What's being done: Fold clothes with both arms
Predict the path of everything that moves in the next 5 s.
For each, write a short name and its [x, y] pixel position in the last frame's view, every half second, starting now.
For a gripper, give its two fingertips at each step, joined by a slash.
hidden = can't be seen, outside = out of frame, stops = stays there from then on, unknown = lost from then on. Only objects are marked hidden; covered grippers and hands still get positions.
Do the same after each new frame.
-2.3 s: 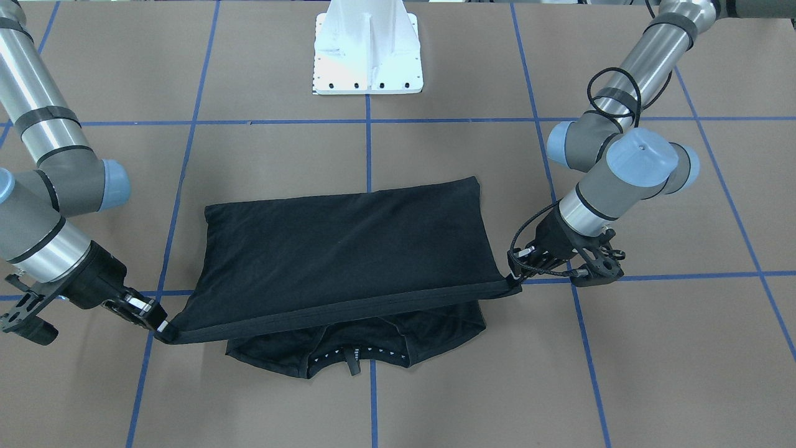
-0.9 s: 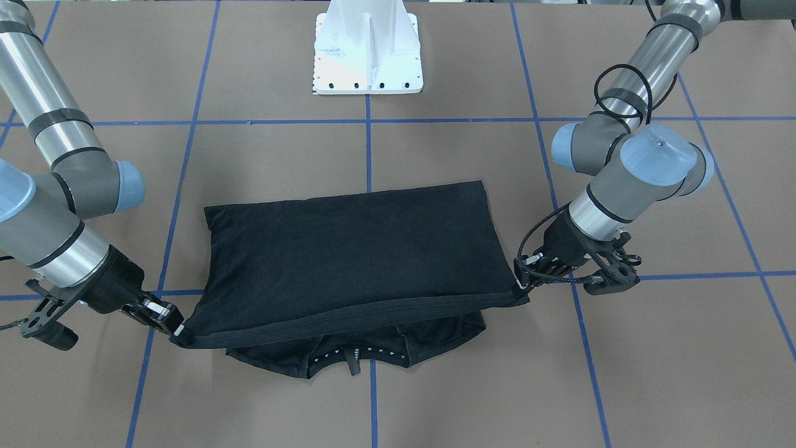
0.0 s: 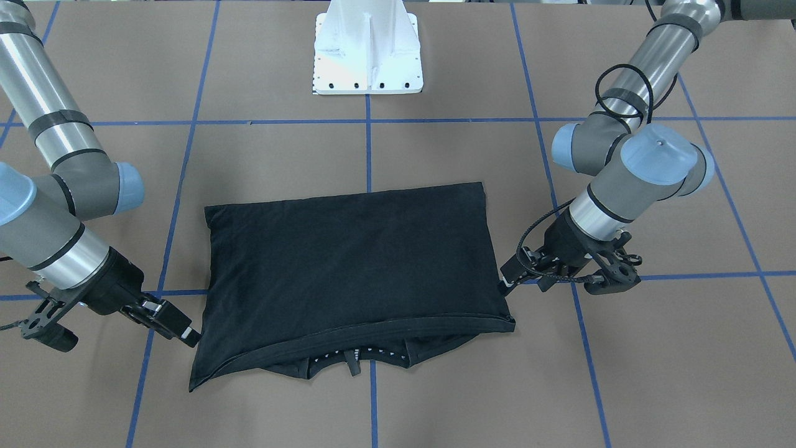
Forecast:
black T-shirt: [350, 277] [350, 277] [350, 277] [350, 277] [350, 277] [350, 277] [350, 277] [351, 277] [356, 268] [364, 238] [373, 208]
robot's left gripper: [537, 289]/[502, 292] [537, 285]/[500, 287] [533, 281]/[496, 281] [532, 278]/[495, 278] [532, 278]/[495, 278] [533, 278]/[496, 278] [534, 278]/[497, 278] [534, 278]/[497, 278] [535, 278]/[498, 278] [539, 272]/[502, 271] [538, 268]/[501, 266]
robot's right gripper: [197, 342]/[178, 336] [210, 312]/[180, 306] [224, 258]/[194, 255] [226, 230]/[197, 228] [232, 222]/[202, 220] [235, 220]/[206, 218] [237, 219]/[211, 217] [232, 220]/[226, 219] [254, 186]/[253, 187] [296, 121]/[295, 121] [328, 79]/[327, 79]

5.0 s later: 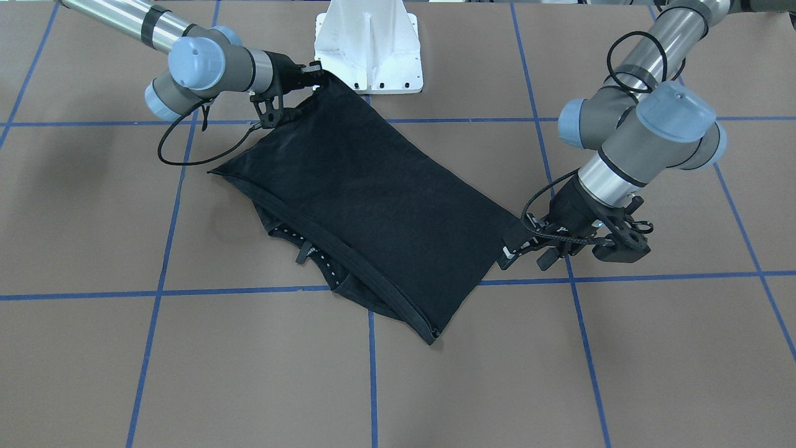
black T-shirt: [373, 208] [374, 208] [375, 209] [376, 209] [376, 209] [376, 209] [377, 211] [378, 213] [377, 225] [376, 239] [378, 251]
robot's left gripper: [538, 268]/[501, 266] [535, 265]/[498, 263] [542, 252]/[508, 251] [540, 233]/[507, 235] [532, 224]/[500, 227] [518, 222]/[495, 224] [503, 222]/[502, 222] [508, 236]/[508, 236] [503, 268]/[502, 268] [481, 313]/[480, 313] [472, 353]/[472, 353]
robot's right gripper: [328, 79]/[327, 79] [345, 69]/[328, 73] [328, 110]/[297, 115] [305, 135]/[276, 141] [299, 141]/[270, 146] [295, 143]/[266, 148] [292, 144]/[263, 149] [284, 149]/[256, 152] [280, 151]/[253, 154] [274, 155]/[247, 158] [271, 158]/[244, 160]

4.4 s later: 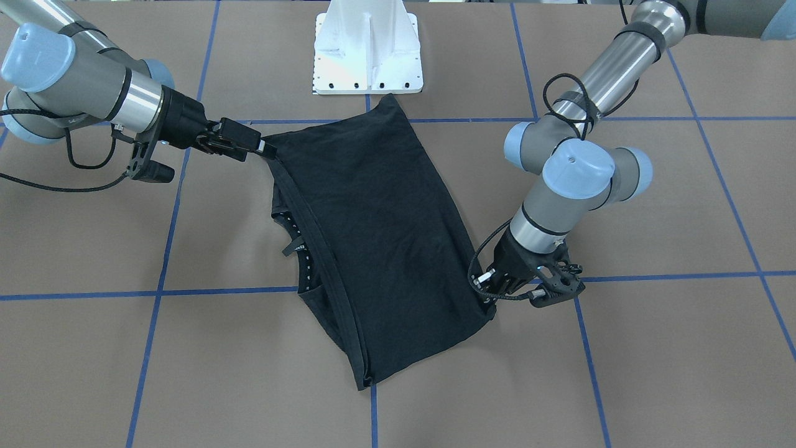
black T-shirt: [376, 238] [377, 250] [379, 262] stops
robot's left gripper: [484, 306]/[483, 307] [473, 349]/[472, 350] [469, 363]/[469, 363] [489, 364]/[466, 368] [527, 348]/[485, 352] [545, 319]/[504, 319] [549, 304]/[508, 302] [549, 301]/[508, 299] [547, 300]/[507, 298] stops
robot's right gripper: [275, 155]/[248, 157] [271, 157]/[244, 159] [269, 166]/[243, 168] [271, 172]/[246, 173] [292, 181]/[262, 187] [300, 183]/[265, 191] [306, 182]/[266, 193] [320, 184]/[278, 194] [320, 183]/[278, 192] [318, 164]/[277, 172] [311, 161]/[271, 168]

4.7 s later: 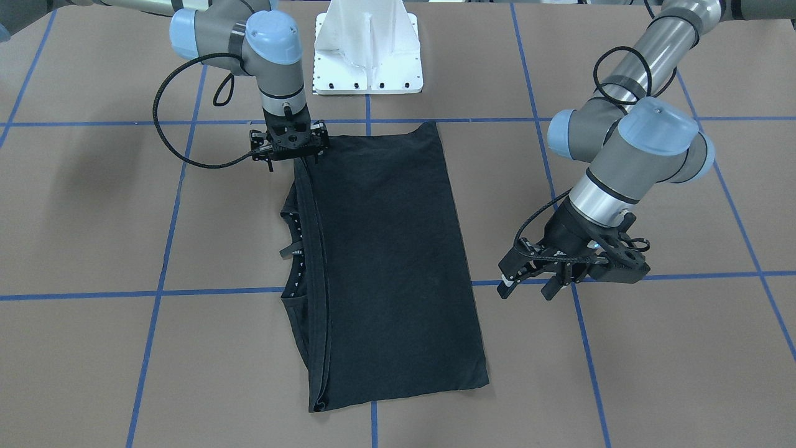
robot's left gripper: [543, 297]/[502, 295] [542, 297]/[501, 295] [541, 297]/[501, 295] [538, 295]/[497, 293] [535, 294]/[495, 292] [534, 294]/[494, 292] [536, 294]/[496, 293] [536, 295]/[496, 294] [534, 294]/[494, 292] [531, 293]/[492, 291] [528, 290]/[488, 289]
robot's right gripper: [315, 162]/[274, 169] [311, 160]/[271, 167] [309, 160]/[270, 168] [304, 164]/[264, 172] [294, 168]/[254, 176] [286, 172]/[245, 180] [297, 169]/[255, 178] [305, 172]/[265, 181] [306, 177]/[265, 187] [305, 181]/[265, 190] [300, 185]/[260, 193]

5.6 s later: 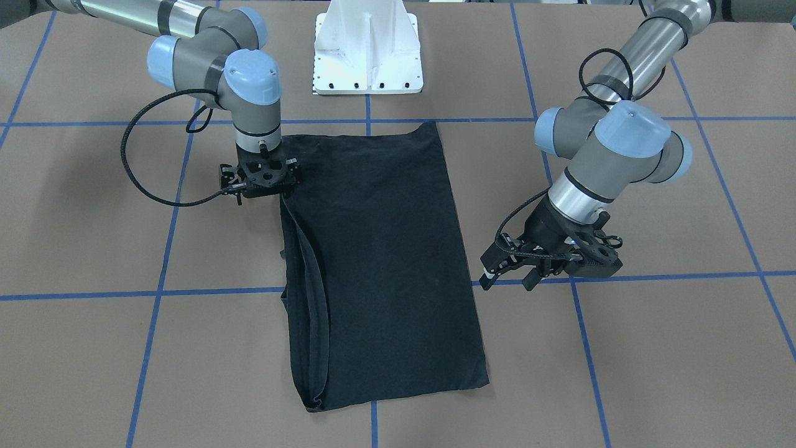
robot's left gripper: [524, 288]/[484, 287] [523, 288]/[484, 287] [525, 289]/[485, 287] [526, 289]/[486, 288] [525, 290]/[486, 288] [520, 287]/[481, 286] [517, 286]/[478, 285] [515, 286]/[475, 284] [510, 279]/[470, 275] stops
robot's right gripper: [285, 195]/[243, 202] [283, 195]/[240, 202] [306, 198]/[262, 207] [319, 225]/[275, 234] [318, 244]/[274, 253] [307, 250]/[263, 259] [288, 258]/[243, 268] [281, 264]/[235, 275] [293, 267]/[246, 279] [303, 283]/[256, 295] [305, 301]/[259, 314]

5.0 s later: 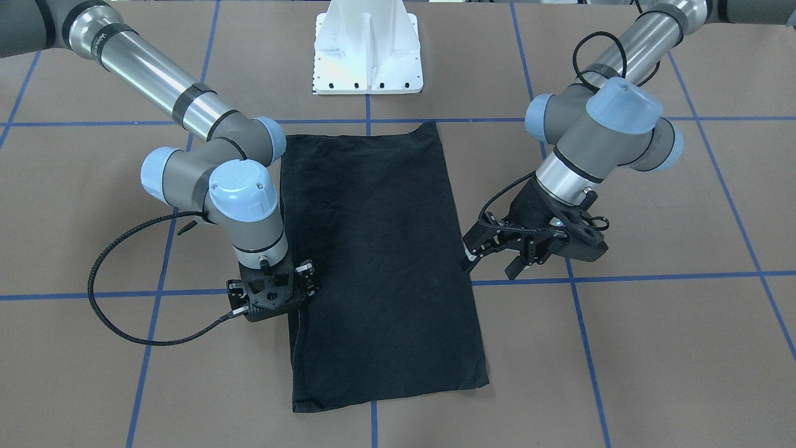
robot's left gripper: [506, 277]/[466, 271] [507, 277]/[466, 271] [507, 277]/[467, 271] [502, 269]/[462, 262] [474, 207]/[439, 200] [445, 144]/[415, 140] [437, 123]/[411, 121] [438, 127]/[413, 127] [439, 133]/[414, 134] [435, 134]/[414, 135] [430, 134]/[415, 135]
robot's right gripper: [305, 301]/[259, 314] [302, 312]/[255, 325] [290, 320]/[242, 333] [290, 318]/[240, 331] [273, 276]/[224, 290] [253, 204]/[208, 212] [256, 169]/[213, 175] stops

